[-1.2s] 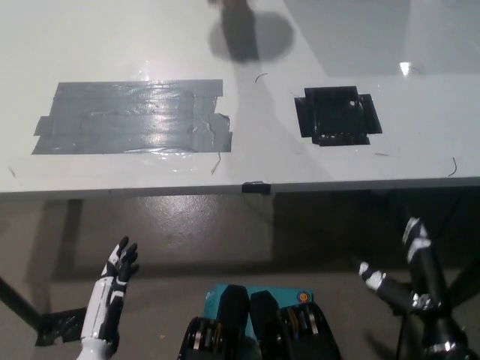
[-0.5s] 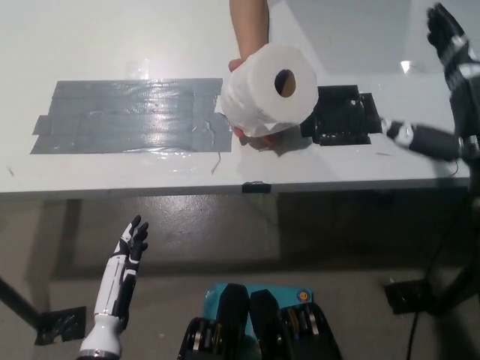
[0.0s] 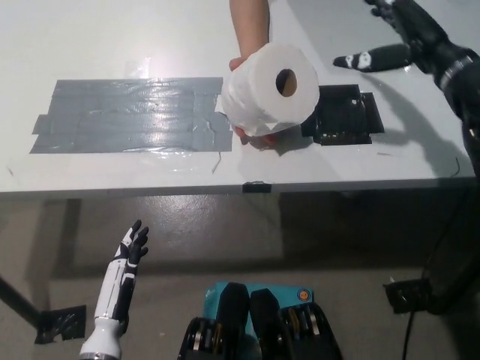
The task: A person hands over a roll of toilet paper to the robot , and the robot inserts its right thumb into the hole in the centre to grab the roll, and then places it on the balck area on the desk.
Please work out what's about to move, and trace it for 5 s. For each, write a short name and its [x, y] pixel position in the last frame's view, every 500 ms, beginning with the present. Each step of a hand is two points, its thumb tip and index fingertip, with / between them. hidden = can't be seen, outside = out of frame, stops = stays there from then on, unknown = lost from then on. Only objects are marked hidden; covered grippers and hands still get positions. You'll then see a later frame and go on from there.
left robot hand: [137, 243]/[139, 220] [144, 247]/[145, 222] [152, 248]/[150, 221] [153, 247]/[152, 220] [153, 244]/[153, 217] [154, 240]/[153, 213] [155, 238]/[154, 212] [157, 238]/[157, 211] [160, 239]/[161, 212] [166, 243]/[166, 213] [169, 243]/[168, 211]
right robot hand: [334, 62]/[361, 0] [311, 56]/[322, 0] [296, 42]/[304, 0] [292, 48]/[295, 0] [286, 70]/[285, 4] [284, 87]/[279, 20] [284, 92]/[277, 33] [280, 94]/[272, 35] [273, 94]/[269, 26] [275, 94]/[268, 23] [271, 99]/[270, 51]

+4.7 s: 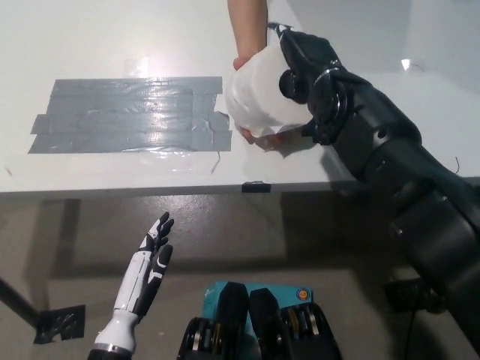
white toilet paper roll: [275, 90] [272, 95] [281, 84] [307, 55] [356, 17] [375, 41] [359, 70] [353, 75] stops
left robot hand: [169, 245]/[168, 212] [170, 238]/[169, 206] [172, 228]/[170, 195] [172, 229]/[170, 196] [171, 229]/[169, 196] [170, 230]/[169, 197] [170, 231]/[169, 198] [171, 230]/[170, 196] [173, 218]/[172, 184] [175, 212]/[174, 179] [176, 212]/[175, 180]
right robot hand: [279, 94]/[268, 25] [273, 96]/[277, 54] [288, 84]/[297, 52] [317, 64]/[318, 41] [366, 23]/[368, 8] [384, 47]/[397, 21] [396, 58]/[391, 36] [377, 66]/[376, 31] outside [359, 2]/[390, 0] [327, 121]/[348, 46]
human hand: [236, 66]/[247, 137] [233, 71]/[239, 141] [228, 62]/[234, 132] [223, 44]/[236, 121] outside outside outside outside outside outside outside

